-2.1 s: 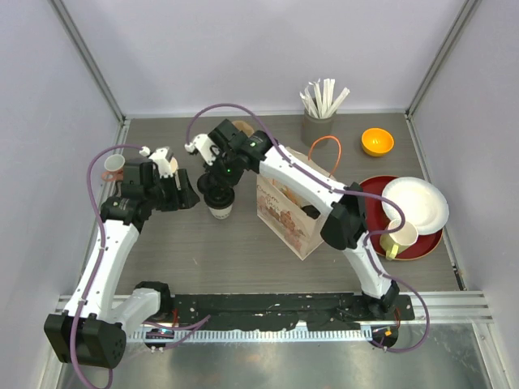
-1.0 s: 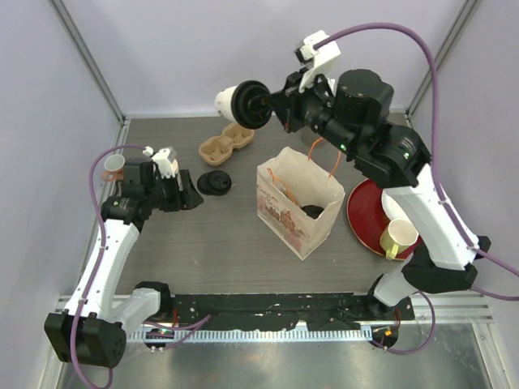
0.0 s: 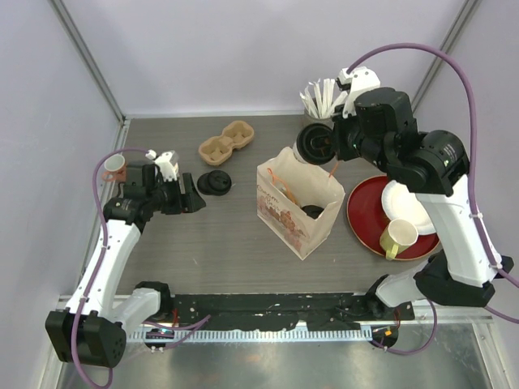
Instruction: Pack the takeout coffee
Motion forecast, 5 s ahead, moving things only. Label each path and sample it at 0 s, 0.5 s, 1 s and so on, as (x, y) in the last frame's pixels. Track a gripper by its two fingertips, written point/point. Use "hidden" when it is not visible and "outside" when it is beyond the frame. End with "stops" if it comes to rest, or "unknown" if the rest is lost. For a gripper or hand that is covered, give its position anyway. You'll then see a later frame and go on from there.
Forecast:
white coffee cup with black lid: (315, 145) (306, 156) (301, 164) (296, 171) (293, 174) (290, 176) (287, 185) (286, 189) (287, 193) stops
robot's right gripper: (332, 137)/(333, 137) (320, 149)/(321, 149) (317, 157)/(317, 157) (312, 160)/(313, 160) (309, 161)/(310, 161) (302, 160)/(302, 159) (297, 176)/(298, 176) (295, 180)/(295, 180) (295, 186)/(295, 185) (290, 187)/(293, 185) (283, 184)/(293, 179)

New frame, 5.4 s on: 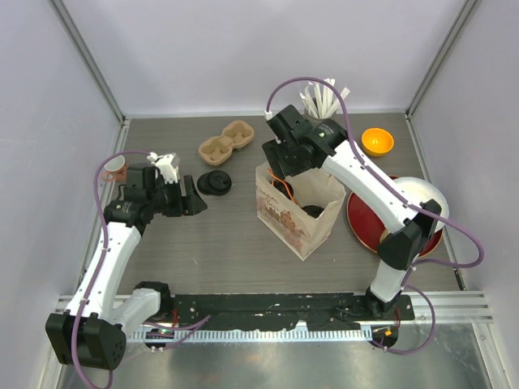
white wrapped straw: (332, 110) (332, 110) hidden hidden hidden (332, 110) (332, 110) (332, 110) (331, 110) (335, 107) (346, 87)
robot's left gripper: (187, 206)/(206, 205) (187, 206)/(206, 205) (188, 206)/(206, 205) (188, 206)/(206, 205) (188, 205)/(206, 205) (186, 192)/(205, 194) (183, 192)/(202, 194) stops
robot's right gripper: (279, 177)/(300, 168) (280, 170)/(306, 159) (284, 155)/(311, 144) (308, 127)/(339, 120) (357, 112)/(394, 117) (369, 109)/(399, 114) (347, 104)/(359, 106) (340, 97)/(348, 100) (341, 99)/(341, 100) (351, 89)/(352, 89) (365, 62)/(365, 63)

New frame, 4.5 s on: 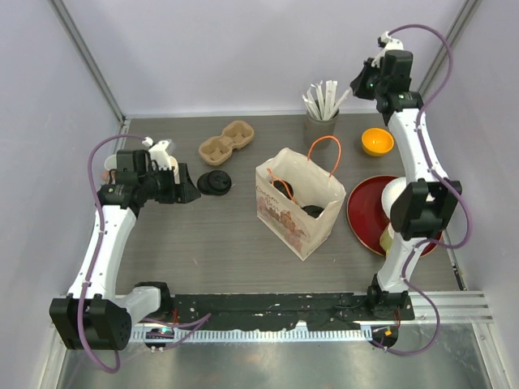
white wrapped straw: (336, 107) (346, 87) (339, 113) (323, 147) (296, 173) (294, 186) stops
white wrapped straw: (322, 109) (322, 109) (322, 109) (322, 109) hidden hidden (322, 109) (322, 109) (322, 108) (321, 102) (324, 78)
robot's right gripper: (353, 85)/(353, 85) (365, 61)/(366, 62) (362, 57)/(362, 57) (343, 129)/(344, 128) (294, 146)/(295, 145) (300, 117)/(322, 105) (323, 84)/(333, 82) (309, 103)/(317, 101) (310, 100)/(311, 100) (318, 93)/(319, 93) (334, 59)/(335, 59)

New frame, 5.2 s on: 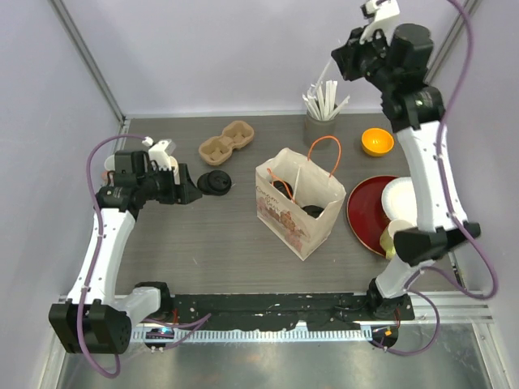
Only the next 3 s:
white wrapped straw: (324, 71) (301, 133) (292, 170) (295, 179) (297, 186) stops
robot's left gripper: (183, 192)/(201, 193) (184, 193)/(202, 194) (185, 193)/(202, 194) (185, 193)/(202, 194) (184, 195)/(203, 197) (179, 206)/(203, 213) (160, 213)/(187, 212)
robot's right gripper: (333, 53)/(334, 52) (319, 107)/(320, 106) (295, 148)/(297, 147) (297, 133)/(315, 120) (367, 118)/(397, 120) (373, 175)/(401, 180) (366, 189)/(391, 194)

